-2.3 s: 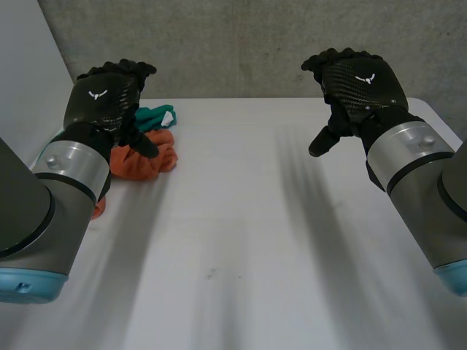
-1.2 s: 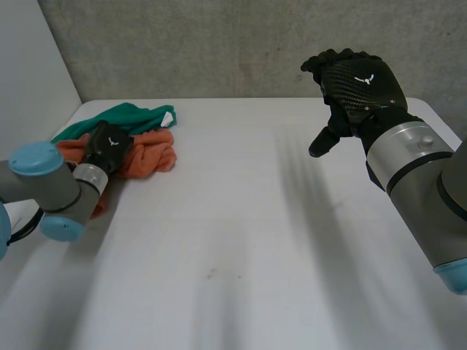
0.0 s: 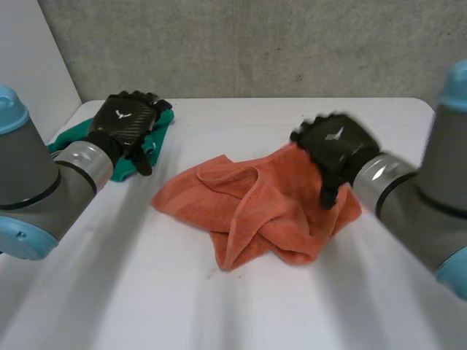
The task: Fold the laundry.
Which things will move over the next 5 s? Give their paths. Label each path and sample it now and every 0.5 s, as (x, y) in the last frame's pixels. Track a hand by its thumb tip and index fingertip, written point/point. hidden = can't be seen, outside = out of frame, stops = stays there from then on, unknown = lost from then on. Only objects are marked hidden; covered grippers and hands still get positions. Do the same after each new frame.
orange towel: (259, 204) (259, 204) (259, 204) (296, 178) (319, 161) (287, 180) (251, 187) (221, 192) (213, 195) (210, 192) (229, 172)
left robot hand: (147, 173)/(169, 106) (218, 230)/(246, 169) (193, 218)/(212, 181) (193, 190)/(210, 130) (203, 172)/(218, 97) (235, 192)/(246, 134) (190, 200)/(197, 157) (153, 207)/(156, 175) (151, 203)/(154, 172) (150, 195)/(152, 166) (154, 174)/(154, 148)
right robot hand: (327, 205)/(293, 136) (336, 241)/(305, 184) (320, 235)/(298, 204) (325, 146)/(311, 118) (323, 84)/(313, 60) (294, 125)/(281, 99) (296, 139)/(279, 93) (307, 186)/(281, 125) (286, 237)/(262, 181) (267, 232)/(252, 185) (316, 142)/(303, 119)

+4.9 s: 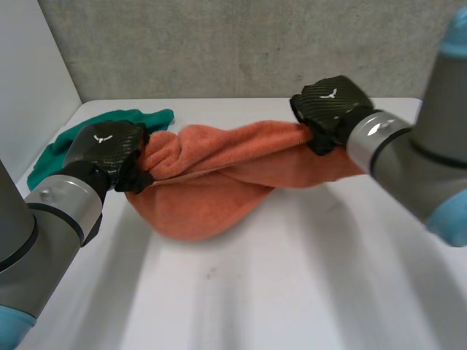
orange towel: (226, 173) (242, 168) (243, 72) (238, 199) (235, 203) (235, 203) (238, 201) (242, 199) (244, 184) (244, 146) (244, 109)
left robot hand: (148, 181)/(146, 155) (177, 147)/(185, 124) (181, 118)/(193, 82) (177, 236)/(200, 180) (137, 245)/(165, 188) (130, 245)/(155, 205) (125, 230)/(146, 199) (120, 212)/(137, 187) (118, 188)/(131, 166) (120, 155)/(130, 129) (123, 122)/(130, 93)
right robot hand: (314, 147)/(301, 124) (326, 122)/(310, 98) (321, 101)/(305, 70) (324, 216)/(304, 190) (340, 208)/(330, 186) (341, 211)/(328, 189) (343, 209)/(330, 188) (346, 206)/(333, 186) (347, 193)/(332, 172) (343, 164)/(323, 141) (340, 135)/(315, 109)

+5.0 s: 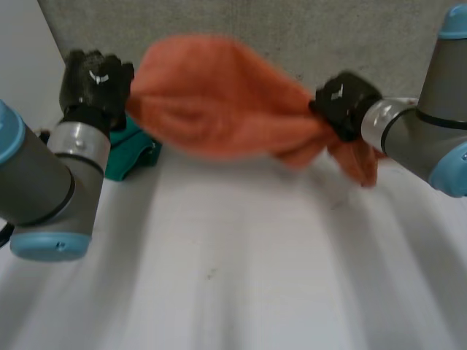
orange towel: (244, 109) (266, 211) (250, 177) (239, 136) (244, 107) (239, 120) (249, 199) (261, 203) (265, 194) (266, 195) (291, 199)
left robot hand: (123, 122)/(130, 93) (132, 159)/(142, 131) (71, 115)/(78, 83) (41, 58)/(43, 28) (94, 72)/(96, 48) (104, 159)/(111, 133) (106, 229)/(120, 206) (127, 192)/(137, 174) (136, 162)/(143, 122) (135, 181)/(143, 117) (144, 213)/(153, 147)
right robot hand: (340, 135)/(315, 109) (363, 219)/(344, 180) (418, 140)/(405, 116) (440, 58)/(428, 34) (391, 56)/(379, 31) (371, 135)/(354, 109) (397, 221)/(370, 198) (393, 198)/(372, 176) (392, 189)/(376, 153) (405, 212)/(389, 171) (402, 219)/(391, 195)

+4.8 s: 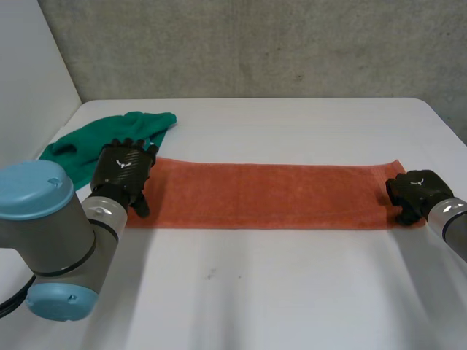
orange towel: (266, 195) (327, 206) (274, 201) (268, 206) (266, 209) (271, 210) (276, 217) (263, 220) stops
left robot hand: (144, 214)/(154, 148) (142, 211)/(152, 145) (139, 199)/(148, 132) (211, 217)/(235, 152) (213, 216)/(233, 159) (187, 203)/(199, 143) (182, 186)/(191, 115) (180, 178)/(188, 104) (202, 186)/(219, 111) (222, 195)/(249, 120) (227, 209)/(262, 133)
right robot hand: (402, 219)/(391, 195) outside (244, 186)/(213, 166) (298, 232)/(272, 188) (321, 244)/(303, 202) (344, 231)/(327, 201) (316, 231)/(292, 202) (249, 245)/(223, 210) (291, 237)/(273, 189) (324, 233)/(313, 173) (297, 258)/(291, 200)

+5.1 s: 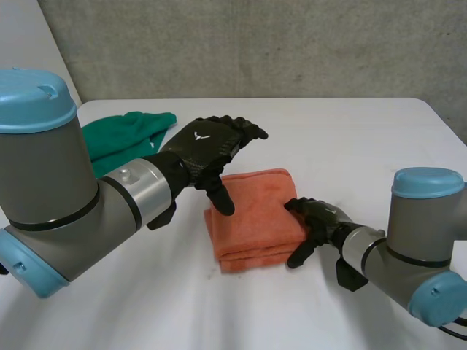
orange towel: (260, 220) (275, 201) (358, 148) (440, 149) (442, 153) stops
green towel: (101, 153) (101, 153) (101, 153) (101, 153) (101, 153) (101, 153) (101, 153) (146, 188) (220, 247) (226, 252) (228, 250)
left robot hand: (228, 211)/(265, 136) (226, 215)/(261, 140) (224, 218)/(258, 144) (223, 220)/(256, 148) (216, 211)/(249, 137) (138, 159)/(155, 88) (85, 148)/(93, 107) (124, 184)/(141, 145) (192, 222)/(221, 152) (152, 272)/(172, 206) (155, 319)/(178, 260)
right robot hand: (292, 263)/(287, 206) (301, 213)/(300, 179) (364, 141)/(362, 117) outside outside (300, 147)/(277, 79) (309, 219)/(279, 153) (330, 246)/(298, 181) (354, 213)/(327, 147) (306, 232)/(272, 185) (291, 208)/(265, 189)

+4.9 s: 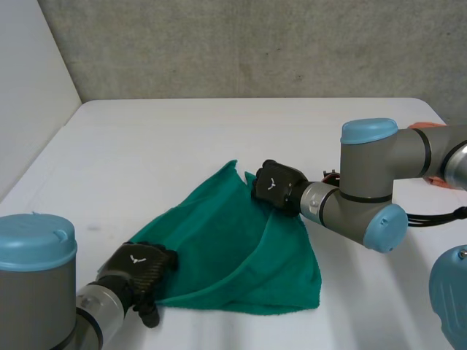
green towel: (226, 252) (237, 245) (244, 243) (247, 242) (246, 242) (242, 242) (246, 231) (252, 173) (230, 93) (231, 157) (232, 177)
left robot hand: (152, 322)/(175, 261) (169, 308)/(189, 258) (171, 277)/(189, 239) (166, 234)/(183, 203) (159, 215)/(175, 187) (153, 212)/(167, 184) (145, 200)/(161, 173) (131, 140)/(144, 116) (126, 79)/(130, 61) (147, 196)/(158, 153) (135, 222)/(151, 156)
right robot hand: (281, 211)/(255, 193) (330, 196)/(305, 171) (353, 210)/(327, 178) (351, 240)/(322, 204) (349, 252)/(321, 213) (341, 254)/(324, 227) (358, 225)/(338, 202) (396, 179)/(363, 153) outside (337, 185)/(317, 155) (352, 222)/(329, 187)

